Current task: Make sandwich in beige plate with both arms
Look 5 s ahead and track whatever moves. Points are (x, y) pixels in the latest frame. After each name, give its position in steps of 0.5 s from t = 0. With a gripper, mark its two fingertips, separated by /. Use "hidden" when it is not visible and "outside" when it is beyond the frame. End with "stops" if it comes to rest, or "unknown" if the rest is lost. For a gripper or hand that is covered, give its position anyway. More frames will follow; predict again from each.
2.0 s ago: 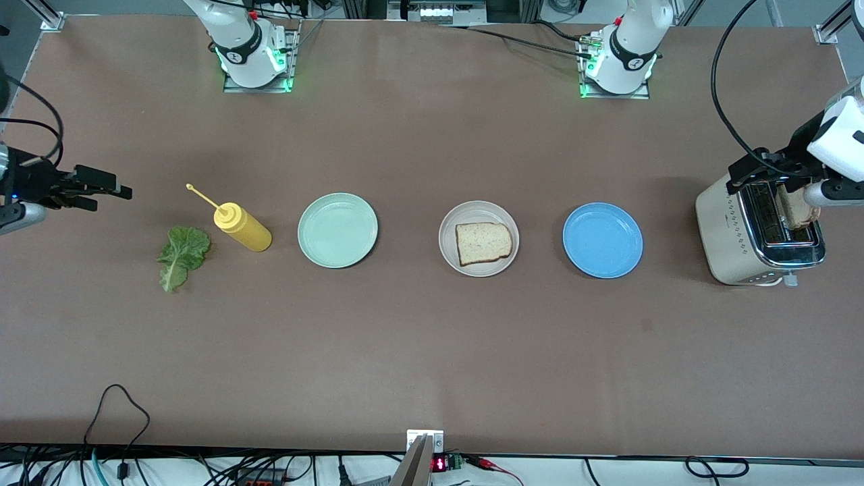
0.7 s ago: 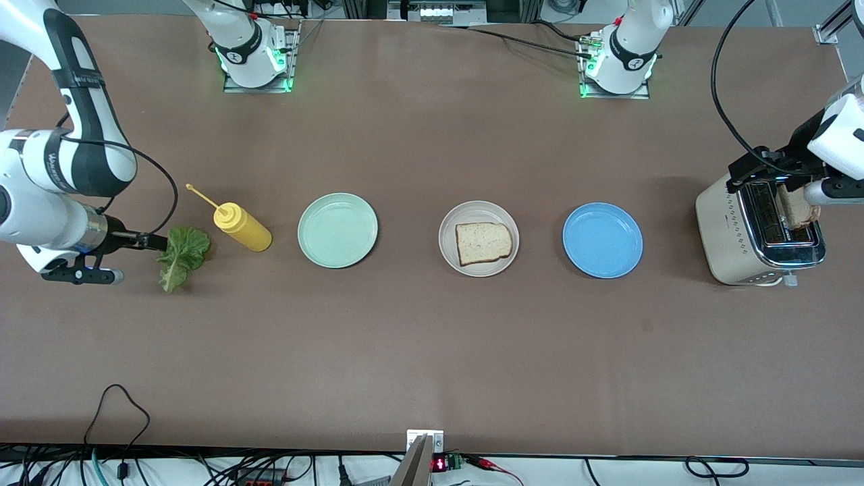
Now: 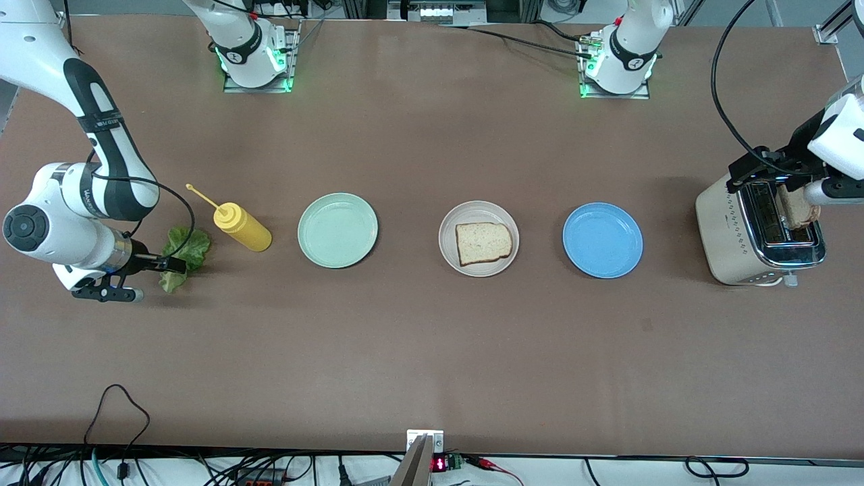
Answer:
green lettuce leaf: (182, 255) (182, 255) (182, 255) (181, 254) (167, 242) (138, 206) (136, 177) (243, 167) (358, 187) (431, 204) (467, 224)
robot's left gripper: (730, 188)/(784, 187) (730, 188)/(784, 187) (730, 188)/(784, 187) (731, 188)/(785, 187) (729, 185)/(782, 183) (730, 184)/(783, 182) (730, 183)/(784, 182) (718, 185)/(773, 186) (715, 181)/(769, 182) (692, 175)/(747, 179) (695, 175)/(749, 179)
robot's right gripper: (144, 267)/(180, 270) (147, 275)/(181, 278) (163, 277)/(182, 278) (170, 278)/(172, 278) (152, 270)/(154, 270) (125, 233)/(127, 233) (117, 204)/(119, 204) (219, 197)/(221, 198) (330, 210)/(331, 211) (403, 219)/(404, 220) (435, 233)/(436, 234)

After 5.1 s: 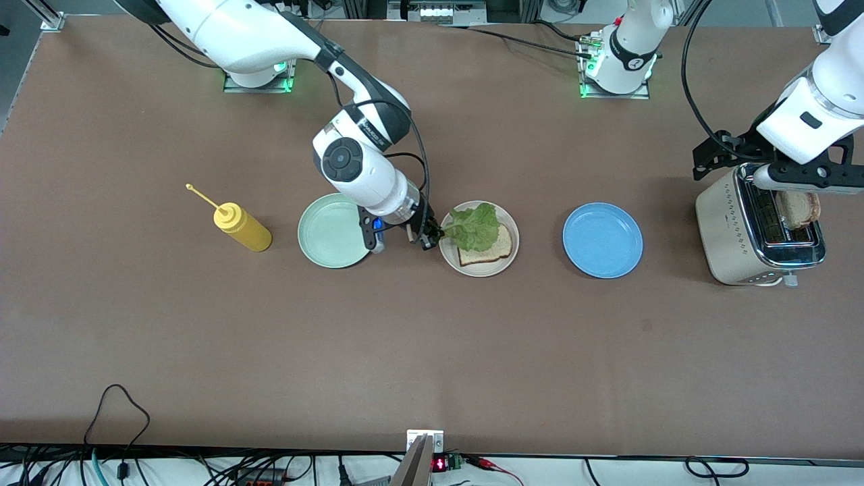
green lettuce leaf: (473, 228) (481, 229) (489, 246) stops
robot's left gripper: (696, 175)/(751, 179) (697, 175)/(752, 179) (706, 177)/(760, 179) (727, 190)/(781, 190) (715, 207)/(766, 206) (757, 212)/(807, 207) (816, 219)/(862, 214) (801, 212)/(838, 208) (793, 205)/(825, 202) (790, 205)/(817, 202) (795, 201)/(803, 201)
robot's right gripper: (439, 234)/(439, 235) (450, 236)/(450, 238) (459, 250)/(459, 251) (468, 240)/(469, 251) (462, 236)/(466, 268) (425, 230)/(434, 265) (319, 226)/(344, 257) (160, 209)/(199, 220) (30, 179)/(80, 181) (7, 169)/(60, 172) (11, 168)/(64, 171)

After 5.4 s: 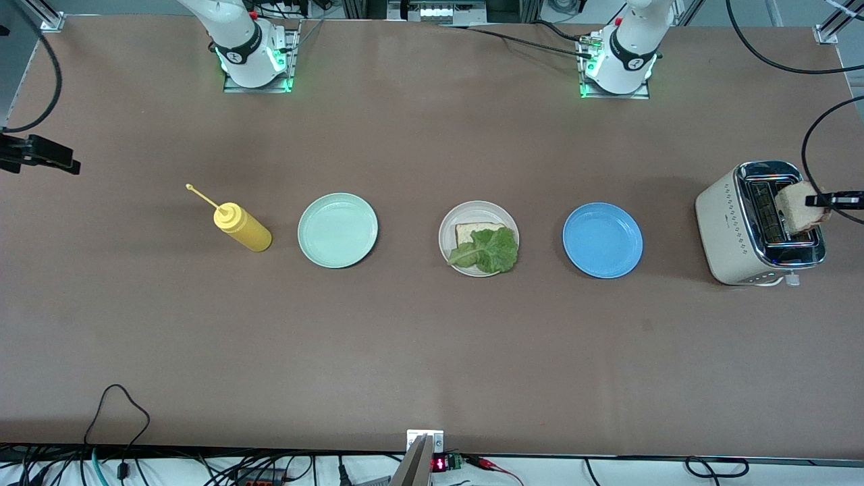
slice of bread: (798, 208) (793, 187) (741, 170) (667, 179) (589, 193) (511, 207) (481, 220) (478, 227) (474, 227) (475, 228) (482, 232)
robot's left gripper: (807, 201)/(811, 201) (845, 165)/(849, 165) (783, 153)/(786, 155) (659, 175)/(662, 177) (563, 182)/(566, 184) (516, 192)/(519, 193) (491, 211)/(494, 212) (488, 221)/(491, 221) (482, 218)/(485, 218) (485, 220)/(487, 221) (494, 226)/(496, 227)
robot's right gripper: (22, 168)/(77, 169) (37, 166)/(92, 166) stops

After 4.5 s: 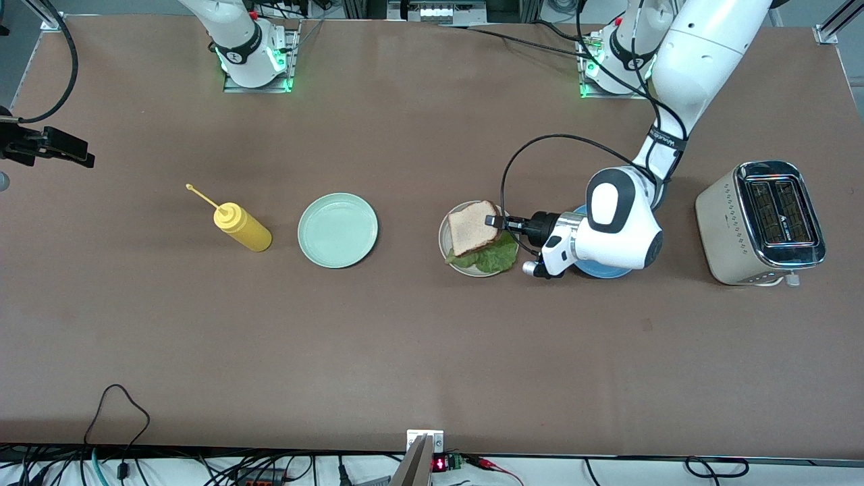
robot's left gripper: (485, 220)/(487, 220) (493, 226)/(495, 226) (497, 229)/(502, 231) (499, 235)/(515, 242) (508, 237)/(525, 245) (555, 229)/(576, 237) (636, 241)/(672, 252) (702, 236)/(755, 240) (751, 199)/(806, 198) (732, 185)/(785, 184) (726, 166)/(778, 165)
robot's right gripper: (35, 161)/(90, 162) (35, 161)/(90, 162) (36, 161)/(90, 162) (36, 161)/(90, 162) (36, 161)/(91, 162) (37, 161)/(91, 162) (38, 161)/(92, 163) (36, 168)/(91, 169) (43, 177)/(97, 177) stops

